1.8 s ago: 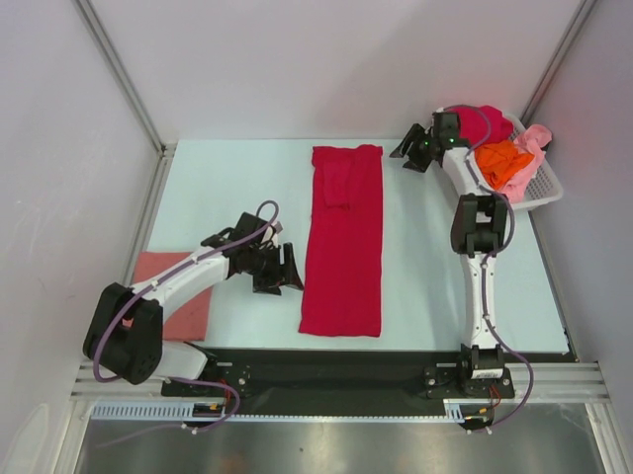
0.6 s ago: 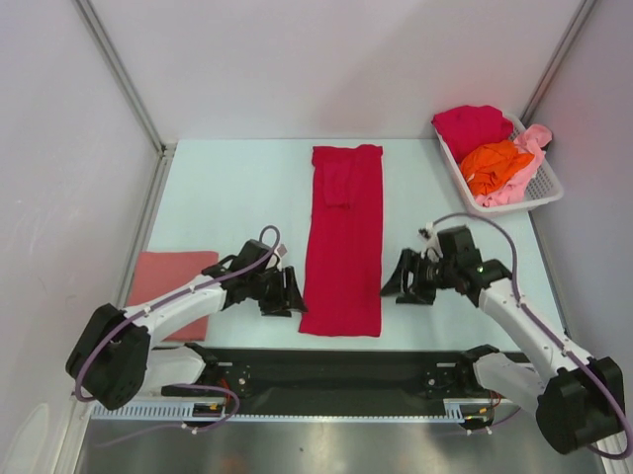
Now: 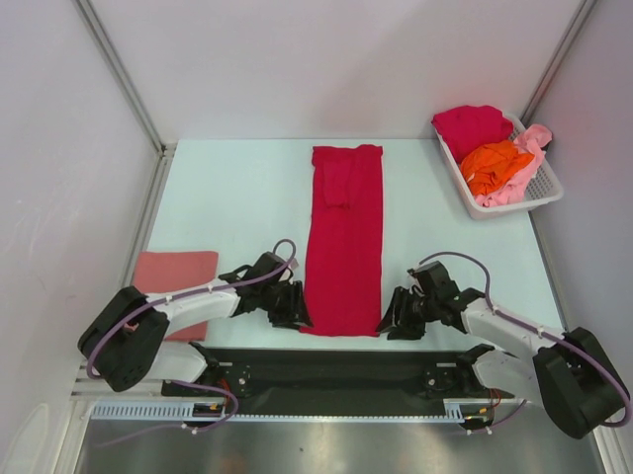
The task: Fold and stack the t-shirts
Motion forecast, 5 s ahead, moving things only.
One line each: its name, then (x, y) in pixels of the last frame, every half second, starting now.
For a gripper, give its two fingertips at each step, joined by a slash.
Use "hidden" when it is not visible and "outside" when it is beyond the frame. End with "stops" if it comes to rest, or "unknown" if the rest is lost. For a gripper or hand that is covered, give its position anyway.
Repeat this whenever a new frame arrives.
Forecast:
crimson t-shirt: (344, 243) (344, 243) (345, 246) (345, 235) (345, 224) (345, 215) stops
robot's left gripper: (301, 327)/(312, 325) (301, 327)/(308, 326) (302, 332)/(302, 332) (312, 338)/(312, 338) (316, 269)/(316, 269) (316, 223)/(316, 223) (313, 219)/(313, 219) (314, 215)/(314, 215) (312, 218)/(314, 216) (308, 210)/(317, 206) (329, 238)/(337, 235)
robot's right gripper: (377, 331)/(387, 336) (373, 327)/(379, 331) (381, 335)/(381, 335) (385, 339)/(385, 339) (383, 263)/(383, 263) (378, 227)/(378, 227) (381, 219)/(381, 219) (381, 215)/(381, 215) (379, 213)/(381, 215) (389, 216)/(397, 220) (357, 233)/(366, 235)

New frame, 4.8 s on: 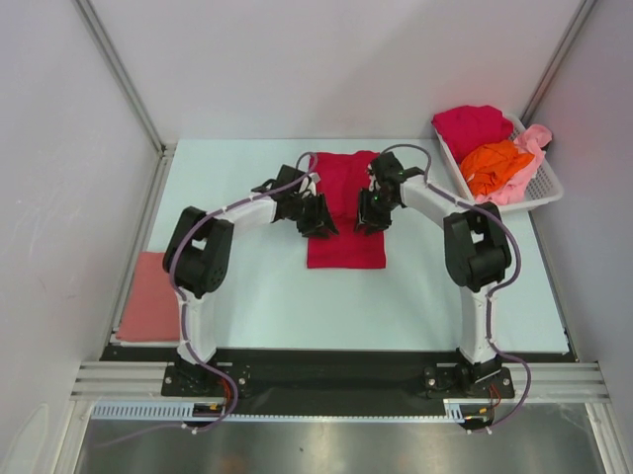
robot's left gripper: (329, 237)/(338, 233) (334, 212)/(343, 208) (321, 200)/(331, 196) (324, 230)/(332, 227) (321, 260)/(327, 258) (326, 249)/(334, 246) (317, 262)/(324, 258) (312, 260)/(320, 256) (313, 263)/(320, 259) (319, 229)/(327, 225) (323, 210)/(328, 205)
robot's right gripper: (357, 232)/(366, 233) (354, 208)/(364, 210) (377, 201)/(385, 205) (367, 223)/(369, 226) (368, 262)/(369, 263) (359, 245)/(360, 247) (351, 264)/(352, 266) (382, 264)/(384, 266) (379, 258)/(381, 259) (380, 225)/(381, 227) (367, 205)/(368, 207)

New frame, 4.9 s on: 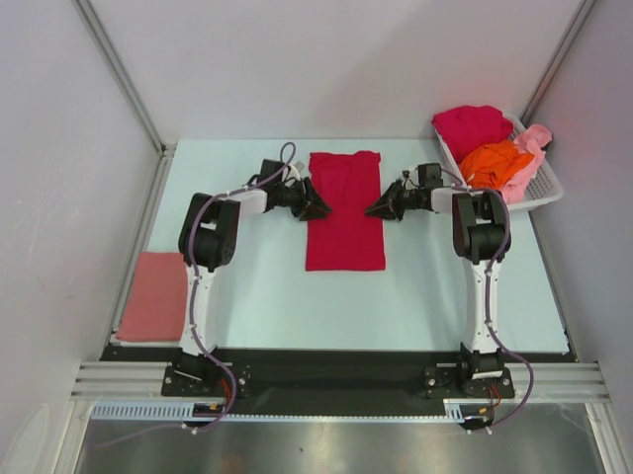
crimson t-shirt: (345, 212) (345, 212) (345, 212) (345, 212) (345, 212) (345, 212) (345, 212) (345, 212) (345, 212) (345, 215) (342, 237)
robot's left gripper: (326, 216)/(331, 211) (307, 208)/(317, 201) (296, 263)/(309, 255) (298, 272)/(305, 262) (302, 273)/(307, 263) (306, 270)/(309, 263) (307, 269)/(309, 265) (309, 268)/(309, 267) (309, 268)/(310, 267) (310, 269)/(310, 269) (307, 295)/(307, 295)
robot's right gripper: (366, 211)/(367, 213) (381, 197)/(387, 202) (385, 255)/(395, 263) (383, 272)/(391, 284) (381, 265)/(386, 274) (382, 262)/(386, 271) (378, 264)/(382, 274) (378, 263)/(381, 271) (380, 261)/(383, 269) (380, 267)/(380, 267) (385, 288)/(385, 288)

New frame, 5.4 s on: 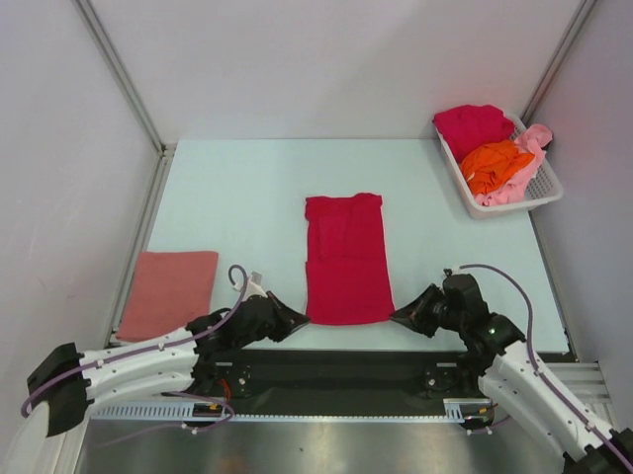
crimson t-shirt: (347, 262) (346, 248) (345, 237) (346, 232) stops
robot's left gripper: (308, 318)/(308, 318) (309, 263)/(309, 263) (310, 199)/(310, 199) (319, 188)/(319, 188) (317, 193)/(317, 193) (317, 193)/(317, 193) (311, 196)/(314, 194) (310, 188)/(314, 185) (335, 206)/(336, 205) (326, 194)/(327, 193) (329, 247)/(330, 246)
robot's right gripper: (391, 317)/(391, 317) (393, 278)/(393, 278) (376, 206)/(376, 206) (381, 201)/(381, 201) (384, 202)/(384, 202) (386, 206)/(386, 206) (384, 201)/(386, 204) (392, 185)/(397, 191) (368, 202)/(368, 202) (377, 193)/(377, 193) (361, 257)/(361, 257)

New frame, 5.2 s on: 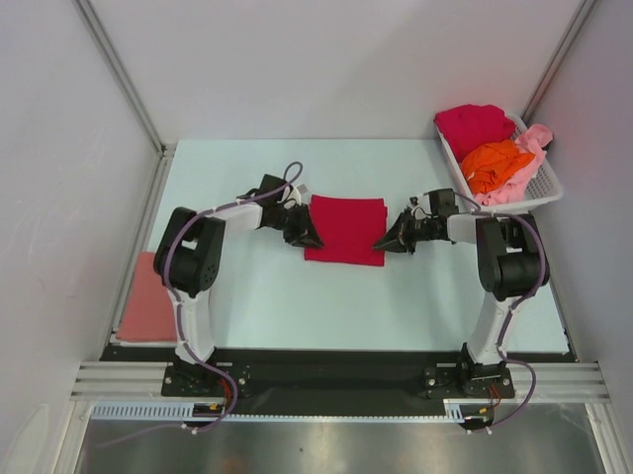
robot's left gripper: (322, 247)/(324, 245) (319, 254)/(320, 254) (317, 244)/(321, 242) (322, 212)/(324, 209) (308, 199)/(312, 196) (272, 237)/(282, 231) (234, 262)/(253, 243) (218, 265)/(239, 240) (225, 268)/(245, 243) (249, 254)/(265, 230) (295, 245)/(308, 222)
robot's right gripper: (372, 247)/(372, 247) (343, 250)/(343, 250) (378, 238)/(378, 238) (366, 208)/(367, 209) (386, 193)/(390, 196) (333, 226)/(357, 217) (321, 285)/(337, 255) (318, 281)/(322, 259) (322, 254)/(324, 248) (328, 261)/(328, 259) (336, 262)/(337, 259)

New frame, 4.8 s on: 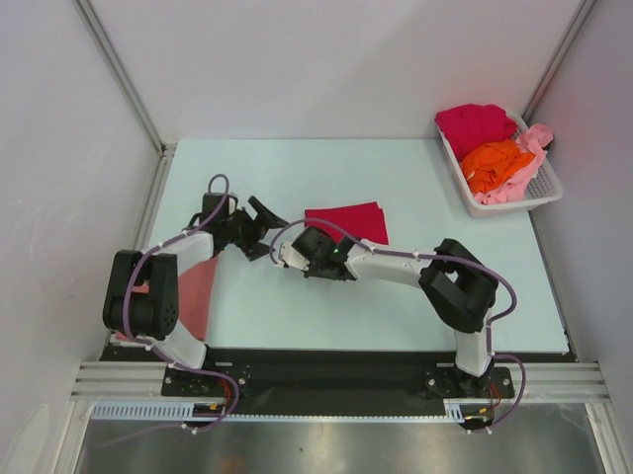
crimson t-shirt: (346, 236) (348, 237) (350, 238) (342, 242) (323, 243) (261, 233) (199, 236) (182, 240) (172, 246) stops
robot's left gripper: (275, 248)/(289, 225) (303, 250)/(316, 226) (315, 250)/(325, 226) (323, 235)/(323, 235) (313, 217)/(313, 217) (258, 199)/(258, 199) (188, 199)/(188, 199) (161, 208)/(161, 208) (142, 213)/(142, 213) stops
robot's right gripper: (334, 265)/(335, 262) (338, 261)/(338, 258) (339, 256)/(339, 253) (336, 257)/(337, 254) (347, 294)/(362, 266) (360, 291)/(382, 264) (359, 296)/(380, 269) (352, 305)/(370, 277) (351, 307)/(369, 279) (290, 293)/(310, 276) (225, 248)/(239, 264)

